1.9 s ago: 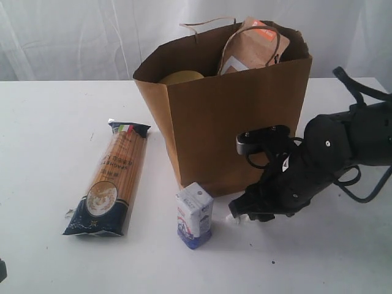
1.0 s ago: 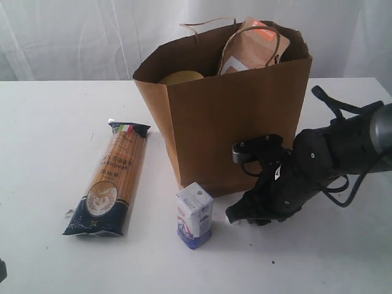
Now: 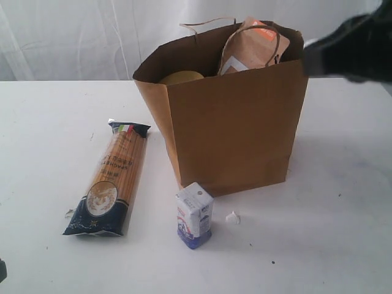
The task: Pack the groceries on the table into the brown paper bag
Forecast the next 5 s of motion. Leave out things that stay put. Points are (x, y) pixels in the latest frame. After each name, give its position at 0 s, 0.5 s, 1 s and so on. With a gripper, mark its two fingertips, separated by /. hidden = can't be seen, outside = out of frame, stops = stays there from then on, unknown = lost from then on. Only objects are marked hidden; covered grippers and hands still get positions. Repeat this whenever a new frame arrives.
robot's right gripper: (308, 60)/(313, 59) outside (211, 50)/(214, 49) (200, 50)/(224, 42) outside outside (360, 229)/(391, 218) (279, 228)/(302, 214) (235, 224)/(255, 209) (226, 225)/(245, 211) (222, 227)/(238, 213)

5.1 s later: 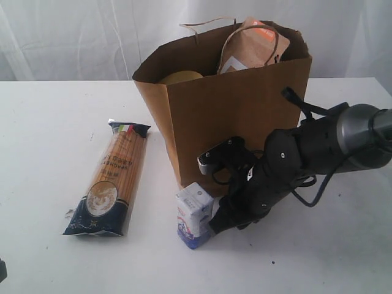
small white wrapped candy: hidden hidden hidden hidden hidden hidden hidden (201, 39) (206, 58) hidden hidden
robot's right gripper: (224, 226)/(237, 215) (229, 230)/(234, 227) (242, 228)/(246, 225) (250, 187)/(255, 184) (264, 104)/(269, 101) outside outside (188, 22)/(193, 20) (199, 60)/(202, 58) (190, 52)/(214, 40) outside

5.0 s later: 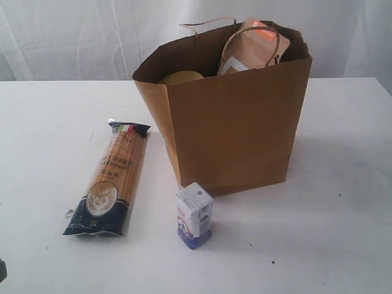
white and blue milk carton: (194, 216) (194, 216) (194, 216) (194, 216) (194, 216) (194, 216) (193, 216) (192, 217) (191, 219) (177, 205) (144, 75)
robot's right gripper: outside outside outside (331, 180)/(364, 162) (240, 203)/(276, 173) (178, 209)/(208, 176) (173, 223)/(201, 191) (172, 229)/(200, 199) (177, 226)/(197, 208) (162, 213)/(185, 192) (126, 88)/(160, 62)

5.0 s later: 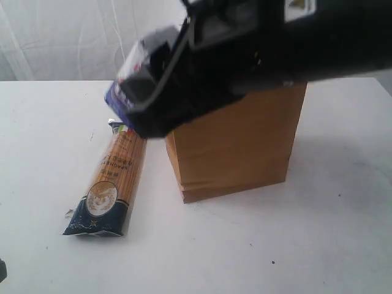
white and blue milk carton: (144, 75) hidden hidden (245, 37) (235, 46) (227, 57) (223, 68) (224, 70) (228, 73) (229, 74) (230, 77)
robot's right gripper: (126, 88)/(160, 62) outside outside (224, 26)/(250, 8) (220, 40)/(246, 25) (208, 54)/(234, 43) (198, 68)/(222, 57) (200, 69)/(224, 58) (199, 62)/(233, 46) (201, 61)/(237, 43) (219, 48)/(257, 29)

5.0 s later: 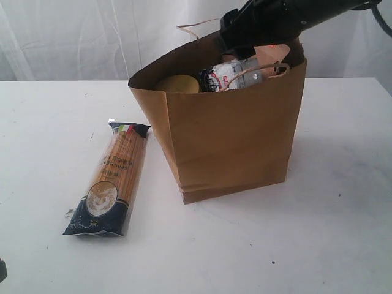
robot's right gripper: (219, 48)/(257, 29) (237, 22)/(277, 2) outside outside outside outside outside outside outside outside outside

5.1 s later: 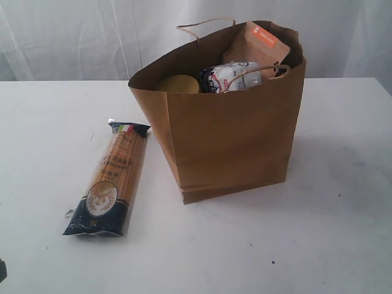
robot's left gripper: (1, 267)/(3, 269) (1, 267)/(3, 269) (1, 267)/(3, 269) outside outside outside outside outside (32, 123)/(73, 118) (81, 157)/(130, 155) (95, 159)/(143, 158)

